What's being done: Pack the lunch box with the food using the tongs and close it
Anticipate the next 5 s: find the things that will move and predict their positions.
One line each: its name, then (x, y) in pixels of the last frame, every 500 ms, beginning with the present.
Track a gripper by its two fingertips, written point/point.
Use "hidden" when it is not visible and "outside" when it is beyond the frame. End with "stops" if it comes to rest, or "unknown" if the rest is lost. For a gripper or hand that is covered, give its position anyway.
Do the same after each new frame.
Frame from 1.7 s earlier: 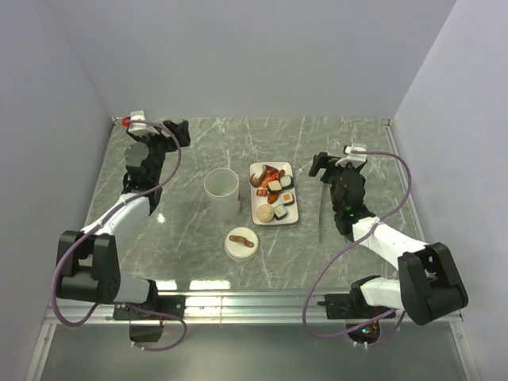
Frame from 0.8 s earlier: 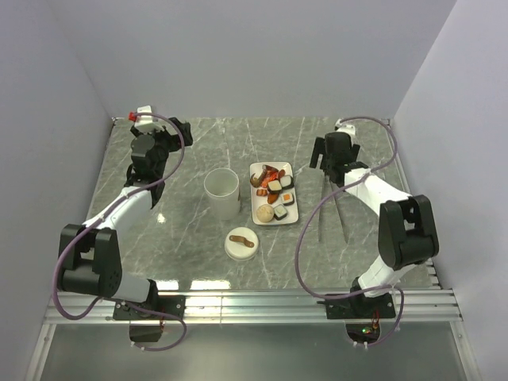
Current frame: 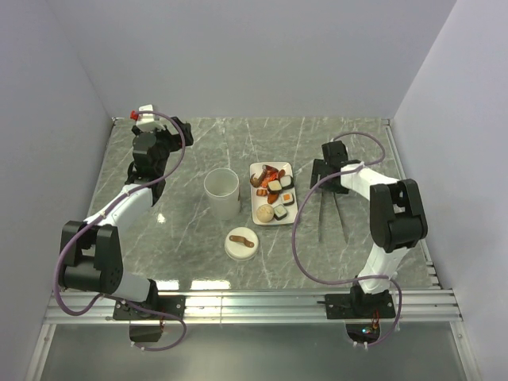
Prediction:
metal tongs: (331, 208) (325, 201) (320, 194) (311, 172) (303, 157) (290, 156) (280, 160) (277, 163) (272, 152) (255, 142) (236, 149)
sushi roll with tan filling: (275, 187) (275, 187) (275, 187) (275, 187) (275, 187) (275, 187) (275, 187) (275, 187) (270, 175) (253, 163) (237, 169)
robot's right gripper: (316, 188)/(337, 191) (321, 191)/(329, 192) (318, 172)/(327, 173) (312, 156)/(322, 157) (305, 139)/(316, 138) (285, 139)/(296, 136) (274, 149)/(285, 145) (274, 151)/(283, 148) (272, 140)/(279, 138) (246, 130)/(254, 125) (228, 138)/(235, 132)

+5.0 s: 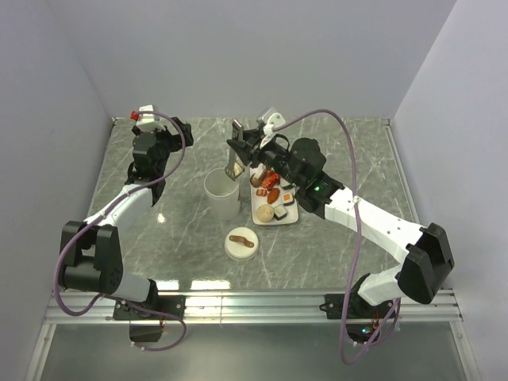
metal tongs: (235, 150) (228, 158) (228, 162) (249, 160) (265, 161) (264, 173) (265, 181) (266, 183) (264, 165) (252, 149) (240, 145)
sushi roll with tan filling: (237, 170) (227, 179) hidden hidden hidden hidden hidden hidden hidden hidden hidden
round beige bun: (265, 213) (265, 213) (265, 213) (265, 213) (265, 213) (265, 213) (265, 213) (266, 213) (264, 195) (251, 178) (240, 172)
robot's right gripper: (228, 139)/(234, 133) (220, 149)/(226, 142) (216, 152)/(224, 141) (249, 144)/(259, 134) (258, 150)/(269, 144) (256, 157)/(267, 152) (259, 166)/(269, 161) (261, 167)/(268, 164) (260, 154)/(267, 151) (246, 131)/(252, 126) (231, 133)/(237, 127)

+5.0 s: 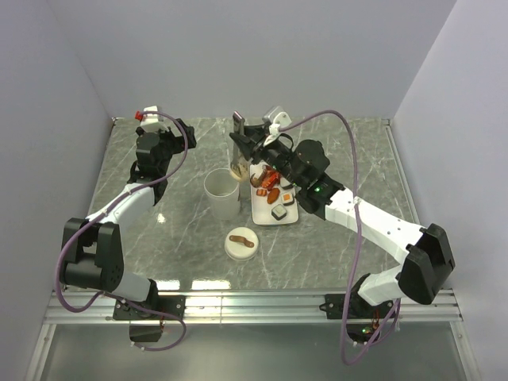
metal tongs: (239, 145) (231, 150) (229, 150) (246, 145) (269, 151) (279, 160) (282, 167) (282, 170) (281, 172) (279, 173) (274, 160)
round beige bun: (239, 172) (230, 184) (223, 193) (220, 196) stops
robot's right gripper: (230, 133)/(236, 127) (215, 138)/(222, 131) (213, 140)/(222, 129) (238, 131)/(249, 123) (265, 137)/(276, 133) (270, 145)/(282, 142) (273, 152)/(285, 149) (274, 156)/(286, 153) (273, 161)/(285, 158) (275, 161)/(284, 159) (272, 149)/(281, 147)

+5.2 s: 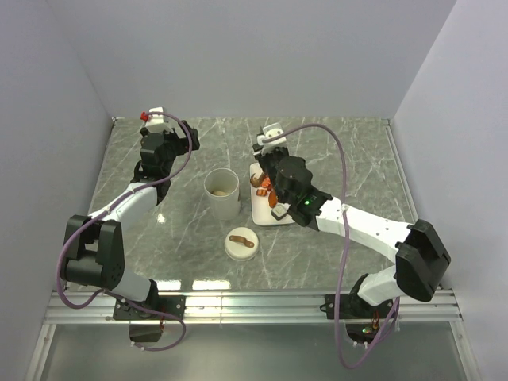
metal tongs: (272, 154) (234, 143) (223, 156) (224, 156) (242, 156) (272, 163) (278, 173) (278, 178) (280, 183) (280, 181) (271, 156)
sushi roll with orange filling: hidden (234, 163) (225, 177) hidden hidden hidden hidden hidden hidden hidden hidden
sushi roll with pale green filling: (279, 212) (279, 212) (279, 212) (279, 212) (279, 212) (279, 212) (279, 212) (279, 212) (279, 212) (278, 209) (269, 183)
robot's right gripper: (260, 140)/(269, 137) (226, 132)/(234, 126) (216, 144)/(222, 137) (212, 145)/(221, 135) (232, 142)/(241, 132) (268, 151)/(278, 146) (273, 160)/(283, 155) (273, 163)/(284, 158) (276, 169)/(286, 164) (278, 169)/(285, 166) (270, 139)/(277, 135)

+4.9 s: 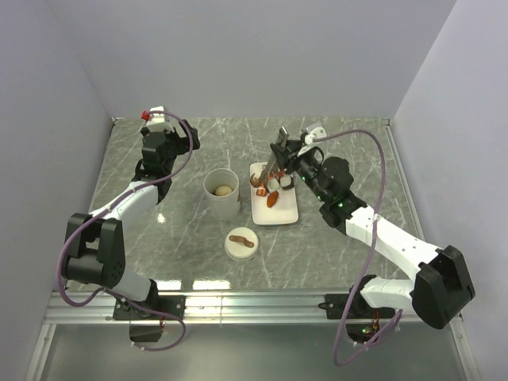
metal tongs: (275, 157) (242, 147) (227, 148) (226, 145) (248, 145) (262, 148) (262, 157) (261, 162) (262, 165) (262, 163) (247, 140)
sushi roll with pale green filling: (272, 185) (242, 172) (230, 173) hidden hidden hidden hidden hidden hidden hidden hidden
small striped meat piece: (262, 192) (262, 192) (262, 192) (262, 192) (262, 192) (262, 192) (262, 192) (262, 192) (263, 192) (262, 188) (246, 163)
robot's right gripper: (272, 143)/(279, 139) (239, 132)/(246, 126) (219, 135)/(226, 127) (216, 135)/(224, 125) (239, 135)/(247, 126) (255, 135)/(264, 128) (256, 143)/(263, 137) (256, 148)/(263, 142) (256, 152)/(261, 147) (259, 151)/(263, 147) (242, 126)/(246, 121)

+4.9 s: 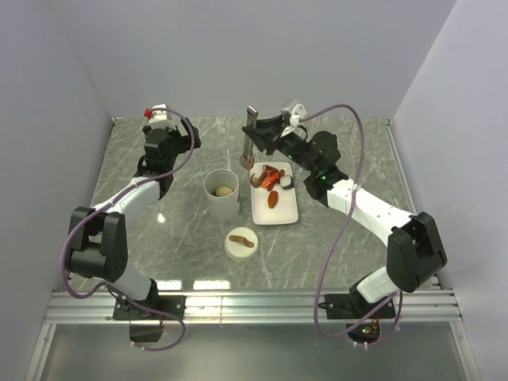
metal tongs: (249, 139) (230, 144) (229, 146) (245, 143) (265, 141) (275, 144) (278, 149) (277, 155) (273, 158) (264, 156) (245, 151)
small striped meat piece: (248, 163) (230, 166) (232, 182) (233, 190) stops
robot's right gripper: (243, 126)/(248, 121) (223, 134)/(226, 127) (217, 139)/(221, 128) (237, 136)/(244, 127) (260, 126)/(269, 121) (271, 131)/(280, 128) (271, 136)/(281, 133) (268, 142)/(278, 139) (269, 145)/(277, 142) (271, 138)/(279, 135) (240, 125)/(248, 119)

